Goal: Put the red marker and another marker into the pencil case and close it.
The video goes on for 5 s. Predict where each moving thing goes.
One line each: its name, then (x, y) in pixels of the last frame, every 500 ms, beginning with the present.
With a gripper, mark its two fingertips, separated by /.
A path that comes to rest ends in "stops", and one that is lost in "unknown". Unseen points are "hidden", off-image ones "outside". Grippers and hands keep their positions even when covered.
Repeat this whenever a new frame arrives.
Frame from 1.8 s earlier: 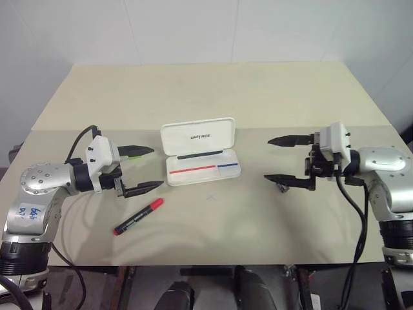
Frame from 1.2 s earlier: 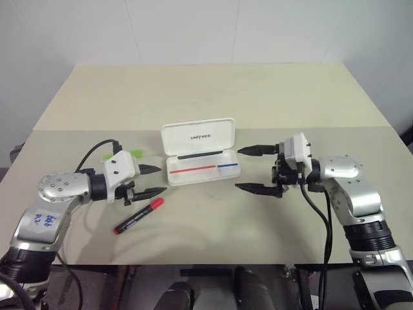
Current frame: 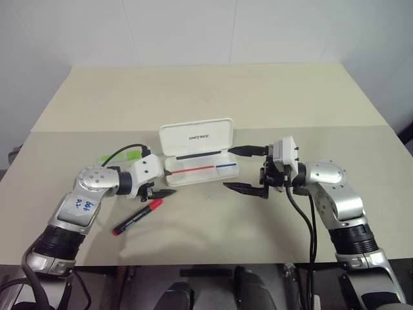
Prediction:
white pencil case: (201, 152) (199, 152) (198, 152) (209, 157) (210, 168) (206, 173) (206, 171) (207, 171) (210, 176) stops
left gripper: (172, 173)/(177, 191) (177, 179)/(181, 188) (180, 183)/(182, 187) (188, 187)/(189, 191) (187, 198)/(188, 202) (184, 203)/(184, 207) (184, 202)/(184, 209) (184, 200)/(183, 214) (184, 189)/(184, 219) (175, 184)/(176, 216) (151, 189)/(157, 222)
right gripper: (228, 150)/(223, 183) (228, 150)/(223, 183) (228, 149)/(223, 182) (231, 147)/(226, 180) (241, 148)/(235, 181) (249, 154)/(244, 188) (254, 156)/(252, 191) (258, 157)/(257, 194) (255, 157)/(254, 192) (252, 156)/(250, 191) (247, 151)/(245, 186)

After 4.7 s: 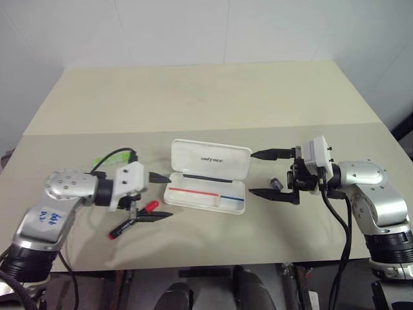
black marker with red cap: (134, 220) (134, 220) (134, 220) (134, 221) (134, 222) (142, 209) (152, 193) (167, 180) (184, 181) (192, 181) (195, 182)
left gripper: (172, 181)/(173, 214) (137, 194)/(147, 227) (126, 207)/(139, 236) (131, 212)/(140, 231) (136, 218)/(141, 225) (144, 205)/(148, 212) (154, 189)/(157, 196) (169, 175)/(170, 184) (186, 176)/(187, 184) (193, 175)/(193, 187) (192, 170)/(192, 193)
right gripper: (250, 156)/(248, 190) (245, 148)/(243, 184) (232, 154)/(234, 192) (232, 151)/(232, 189) (232, 149)/(231, 185) (236, 149)/(234, 185) (241, 150)/(238, 185) (249, 151)/(247, 186) (255, 150)/(250, 184) (255, 149)/(249, 183) (253, 148)/(247, 182)

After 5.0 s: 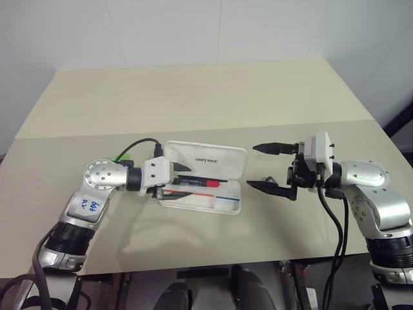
green highlighter: (110, 161) (110, 161) (110, 161) (110, 161) (106, 162) (106, 162) (106, 162) (106, 162) (106, 163) (109, 165) (114, 173)
left gripper: (192, 170)/(192, 193) (171, 171)/(174, 192) (108, 170)/(119, 188) (89, 165)/(103, 180) (99, 151)/(112, 165) (92, 149)/(111, 170) (87, 147)/(105, 169) (99, 151)/(111, 173) (100, 155)/(110, 175) (105, 160)/(110, 171) (111, 169)/(114, 179)
right gripper: (253, 148)/(247, 182) (247, 149)/(242, 183) (236, 141)/(233, 177) (236, 141)/(233, 177) (236, 141)/(232, 176) (236, 139)/(232, 174) (236, 138)/(230, 173) (236, 137)/(230, 172) stops

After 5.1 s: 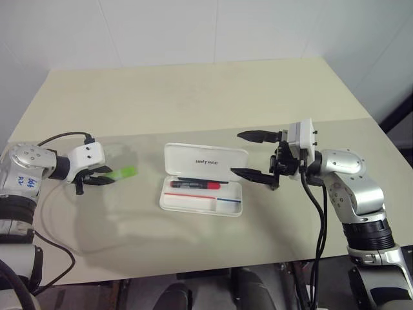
green highlighter: (116, 175) (126, 167) (141, 178) (164, 185) (186, 192) (191, 194) (193, 202) stops
left gripper: (112, 170)/(115, 181) (125, 162)/(128, 174) (140, 173)/(142, 185) (164, 179)/(165, 192) (184, 186)/(185, 199) (189, 185)/(189, 202) (187, 177)/(186, 208) (185, 173)/(186, 204) (184, 168)/(185, 201) (182, 167)/(185, 199) (179, 168)/(181, 200)
right gripper: (237, 135)/(230, 169) (238, 141)/(233, 175) (247, 148)/(243, 184) (253, 152)/(250, 188) (252, 153)/(248, 188) (254, 155)/(249, 190) (257, 154)/(250, 188) (271, 156)/(259, 182) (285, 158)/(268, 177) (286, 165)/(269, 179) (278, 173)/(268, 182)

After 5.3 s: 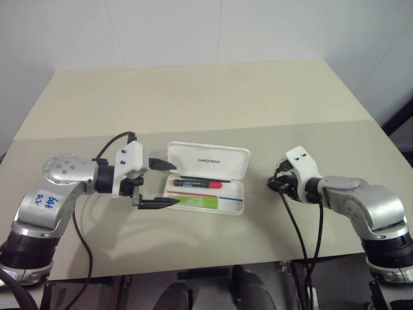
small dark eraser: (274, 183) (264, 183) (250, 183) (237, 183) (231, 194) (226, 201) (228, 200) stops
left gripper: (177, 169)/(179, 201) (182, 170)/(185, 202) (188, 172)/(191, 204) (194, 174)/(197, 205) (194, 170)/(199, 202) (193, 169)/(198, 201) (192, 168)/(197, 200) (191, 166)/(196, 198) (170, 160)/(178, 191) (148, 153)/(159, 185) (145, 154)/(151, 171)
right gripper: (272, 178)/(268, 184) (261, 179)/(258, 184) (248, 180)/(245, 185) (234, 180)/(232, 187) (228, 191)/(225, 198) (224, 198)/(220, 206) (225, 192)/(219, 213) (227, 181)/(221, 206) (238, 161)/(232, 187) (247, 137)/(241, 164) (249, 137)/(243, 165)

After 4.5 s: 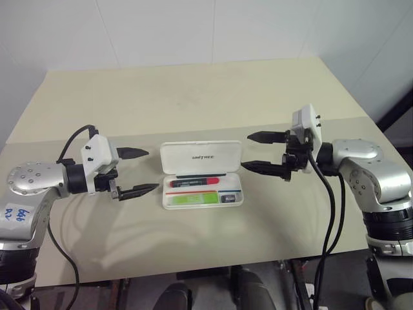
white pencil case: (203, 175) (203, 175) (203, 175) (203, 175) (204, 175) (203, 178) (204, 185) (205, 190) stops
left gripper: (148, 153)/(159, 185) (145, 154)/(151, 171) (149, 140)/(151, 146) (160, 137)/(161, 140) (168, 140)/(169, 143) (179, 144)/(180, 147) (185, 156)/(186, 159) (194, 174)/(194, 177) (199, 182)/(200, 185) (202, 185)/(202, 188) (197, 161)/(197, 164)
right gripper: (247, 137)/(241, 164) (249, 137)/(243, 165) (252, 136)/(246, 166) (253, 136)/(246, 166) (260, 136)/(252, 167) (270, 127)/(259, 160) (265, 131)/(255, 163) (260, 143)/(254, 176) (260, 154)/(258, 187) (260, 156)/(258, 188) (257, 150)/(253, 182)

